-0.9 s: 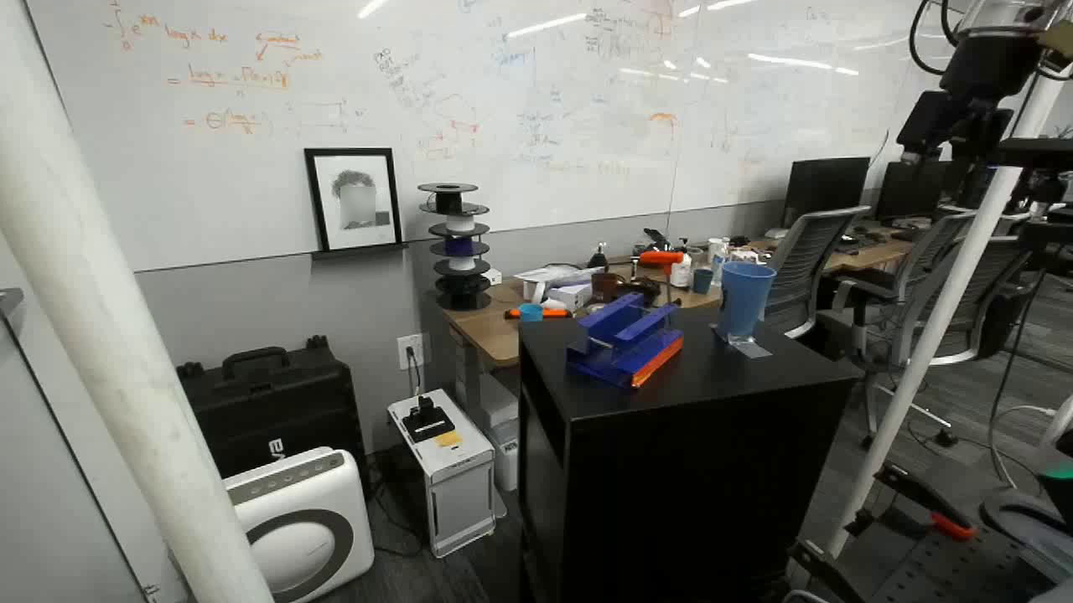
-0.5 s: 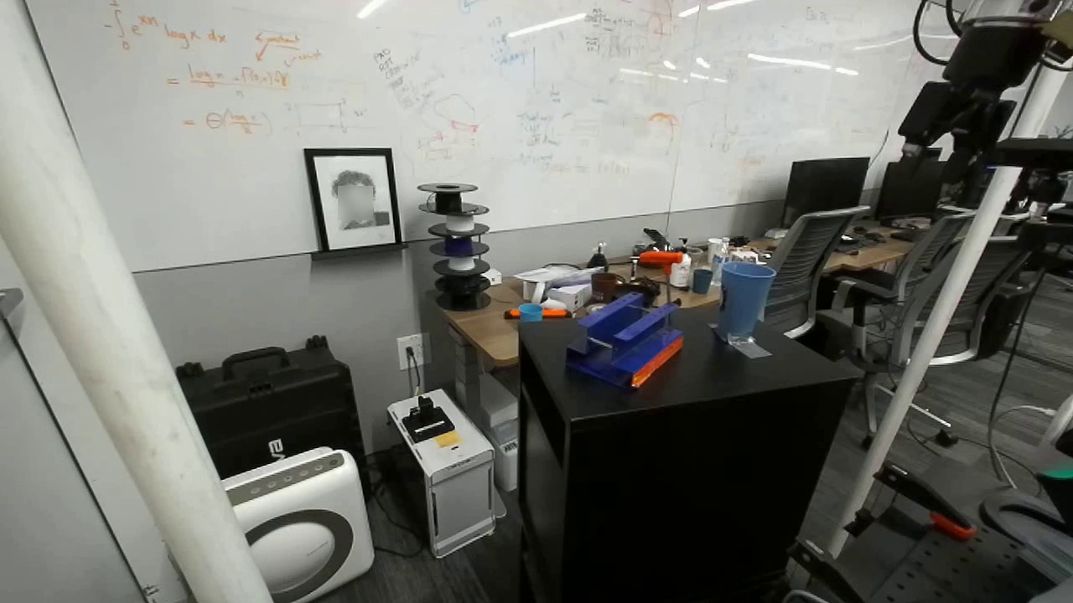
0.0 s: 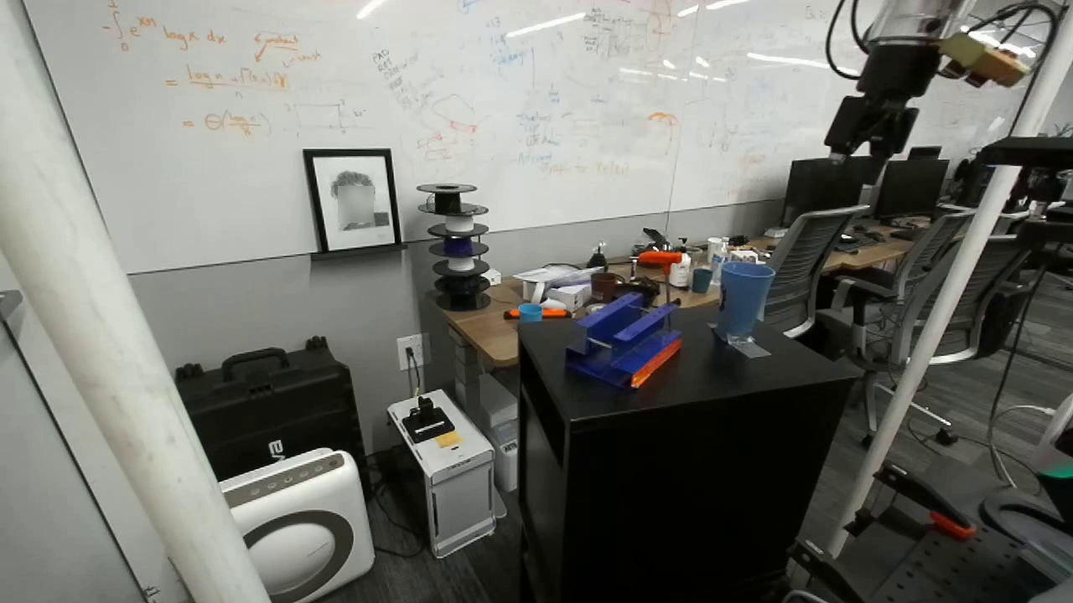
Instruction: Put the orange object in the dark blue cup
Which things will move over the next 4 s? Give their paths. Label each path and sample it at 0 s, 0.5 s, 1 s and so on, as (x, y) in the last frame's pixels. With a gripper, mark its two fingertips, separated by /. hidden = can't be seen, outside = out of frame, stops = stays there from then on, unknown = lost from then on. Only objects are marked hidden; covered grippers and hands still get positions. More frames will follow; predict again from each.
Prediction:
orange T-handle hex key: (664, 268) (664, 268) (664, 268) (667, 268) (671, 263) (682, 235) (720, 189) (760, 189) (748, 240)
gripper: (867, 187)/(834, 187) (758, 202)/(732, 204) (689, 233)/(667, 238) (681, 262)/(667, 269) (676, 274)/(672, 276) (683, 248)/(680, 250) (719, 194)/(716, 195) (770, 196)/(765, 198) (751, 251)/(747, 253)

